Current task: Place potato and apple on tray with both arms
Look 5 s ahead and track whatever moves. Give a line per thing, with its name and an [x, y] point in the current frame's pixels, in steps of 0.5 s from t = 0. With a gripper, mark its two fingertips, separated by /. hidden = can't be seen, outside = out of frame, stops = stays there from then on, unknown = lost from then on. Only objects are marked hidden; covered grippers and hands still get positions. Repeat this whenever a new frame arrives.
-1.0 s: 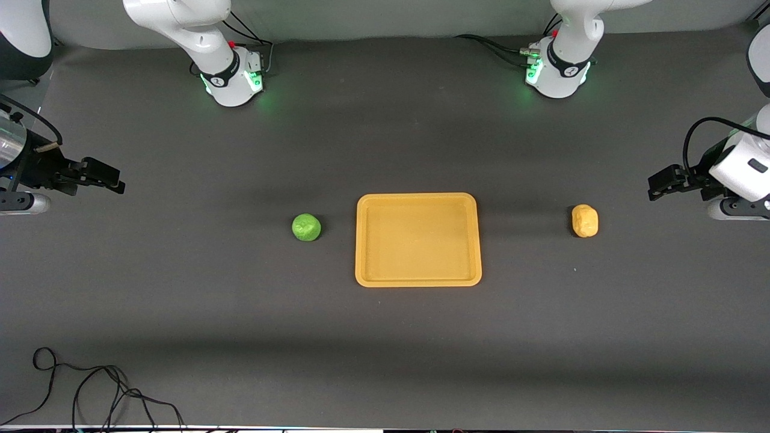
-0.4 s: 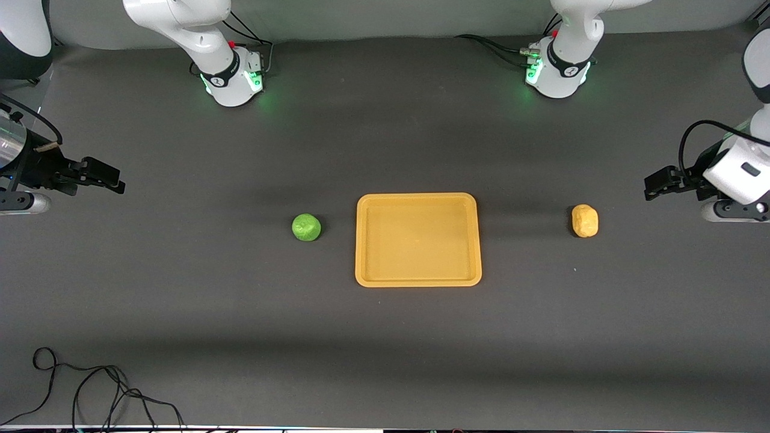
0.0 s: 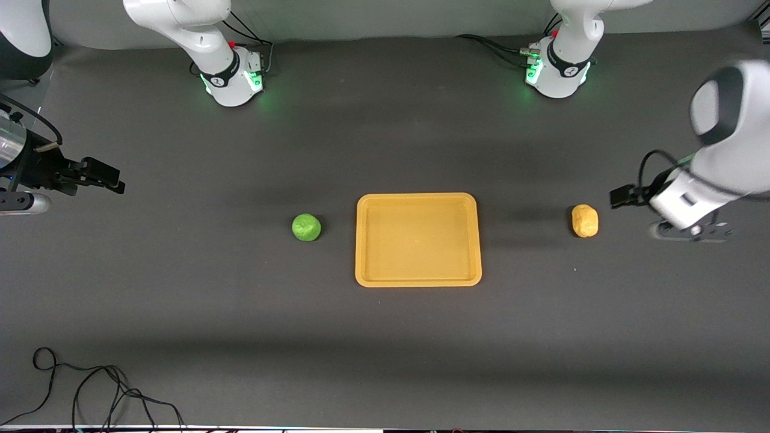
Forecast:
yellow potato: [585, 220] [585, 220] [584, 221] hidden hidden hidden hidden hidden [458, 241] stops
green apple: [307, 226] [307, 226] [307, 226] [307, 226] [307, 226] [307, 226] [307, 226] [307, 226] [307, 227] [304, 230] [288, 222]
robot's left gripper: [615, 204]/[658, 206] [575, 218]/[607, 221] [574, 217]/[592, 220] [497, 230]/[519, 229] [457, 239]/[477, 237] [450, 236]/[469, 236] [449, 238]/[477, 237] [473, 247]/[508, 244] [567, 226]/[614, 227] [634, 199]/[683, 201] [645, 195]/[694, 198]
robot's right gripper: [78, 191]/[122, 190] [76, 193]/[120, 192] [72, 197]/[116, 196] [80, 197]/[124, 195] [185, 164]/[228, 164] [242, 151]/[282, 151] [263, 183]/[297, 183] [290, 216]/[320, 216] [295, 226]/[324, 226] [295, 236]/[319, 236] [270, 222]/[300, 224]

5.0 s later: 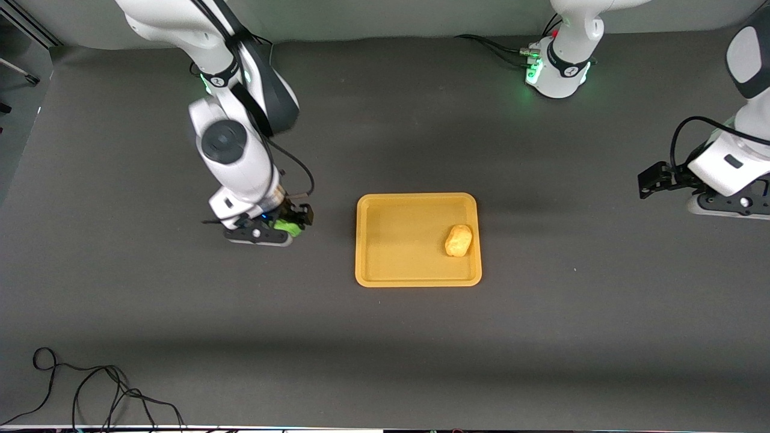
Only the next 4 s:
green apple: [286, 224] [315, 200] [415, 183] hidden hidden [408, 243] stops
robot's left gripper: [644, 195]/[693, 198] [644, 194]/[691, 198] [654, 205]/[704, 207] [665, 202]/[717, 206] [658, 200]/[709, 204] [652, 198]/[701, 203] stops
robot's right gripper: [272, 224]/[302, 226] [299, 199]/[333, 200] [402, 187]/[433, 190] [398, 240]/[424, 243] [394, 245]/[421, 249] [384, 222]/[421, 228] [308, 182]/[353, 189] [135, 191]/[181, 196] [70, 198]/[115, 196]

